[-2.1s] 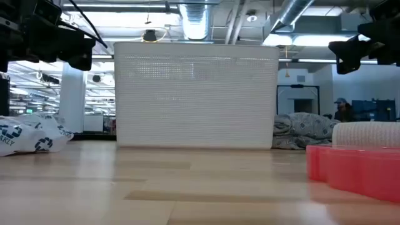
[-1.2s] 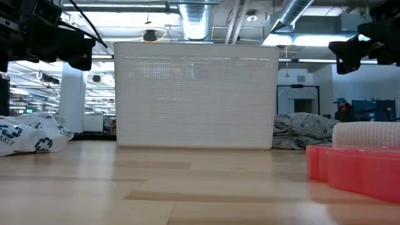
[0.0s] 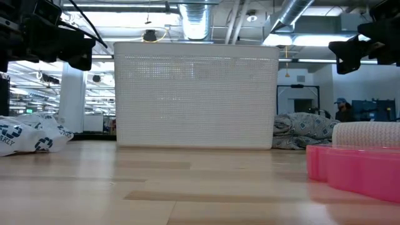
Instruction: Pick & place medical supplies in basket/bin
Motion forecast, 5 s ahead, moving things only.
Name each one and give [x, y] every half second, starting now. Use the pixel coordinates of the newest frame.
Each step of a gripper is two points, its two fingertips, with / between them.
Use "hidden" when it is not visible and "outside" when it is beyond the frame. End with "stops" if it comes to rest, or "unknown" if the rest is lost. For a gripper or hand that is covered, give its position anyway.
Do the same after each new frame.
robot's left gripper: [93, 42]/[83, 37] [92, 36]/[82, 28] [92, 34]/[82, 24] outside outside outside outside outside outside outside outside
robot's right gripper: [357, 30]/[329, 46] [357, 31]/[329, 45] [353, 37]/[327, 40] outside/[329, 14] outside/[331, 1] outside/[323, 17] outside outside outside/[317, 25] [354, 84]/[349, 96] [368, 115]/[361, 123]

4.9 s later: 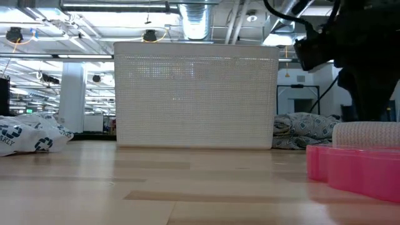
beige bandage roll: [369, 139] [372, 141] [373, 141] [340, 112] [285, 63] [230, 15] hidden hidden hidden hidden hidden
robot's left gripper: outside outside outside [113, 18]/[102, 10] [76, 42]/[53, 29] [58, 33]/[32, 18] [43, 26]/[13, 13] [36, 28]/[4, 15] [37, 28]/[7, 16] [37, 28]/[7, 16] [1, 44]/outside
robot's right gripper: [373, 119]/[366, 125] [373, 139]/[365, 143] [374, 151]/[366, 152] [338, 119]/[333, 122] [256, 31]/[255, 35] outside [196, 65]/[199, 66] [198, 117]/[200, 116] [199, 127]/[202, 127] [203, 125]/[208, 124] [197, 84]/[203, 87]

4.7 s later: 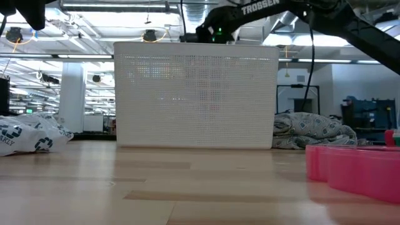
robot's left gripper: [37, 28]/[7, 15] outside outside outside outside outside outside outside [174, 40]/[174, 41] [179, 84]/[179, 84] [161, 109]/[162, 110]
robot's right gripper: [204, 111]/[210, 111] [195, 65]/[201, 69] [194, 47]/[200, 53] [194, 47]/[199, 53] [196, 48]/[201, 54] [218, 50]/[221, 56] [231, 6]/[233, 14] outside outside stops

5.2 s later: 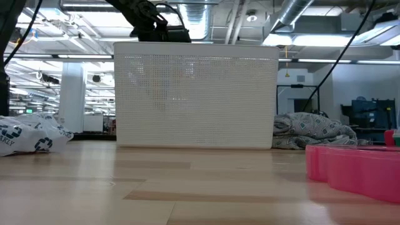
robot's left gripper: [161, 110]/[164, 111] [161, 110]/[164, 111] [165, 109]/[167, 110] [167, 107]/[168, 108] [167, 107]/[169, 107] [169, 106]/[171, 107] [172, 47]/[174, 44] outside outside outside outside

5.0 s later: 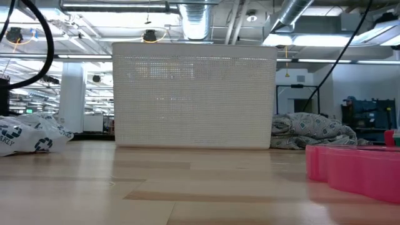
orange bandage roll: hidden hidden hidden hidden hidden hidden [11, 84] [157, 7] hidden hidden hidden
robot's left gripper: outside outside outside outside outside outside outside [165, 14]/[167, 14] [173, 67]/[174, 68] [173, 119]/[173, 121] [178, 112]/[179, 113]

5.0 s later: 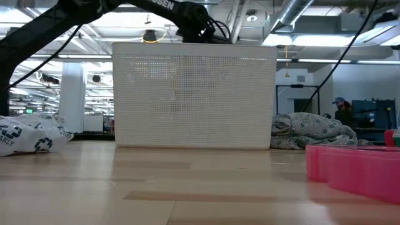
robot's left gripper: [178, 112]/[179, 113] [176, 105]/[175, 108] [183, 108]/[182, 110] [173, 100]/[172, 103] [173, 103]/[171, 105] [173, 102]/[172, 103] [176, 80]/[174, 83] [163, 17]/[164, 17] outside outside outside
robot's right gripper: outside outside outside outside outside outside outside outside outside outside outside/[397, 54]

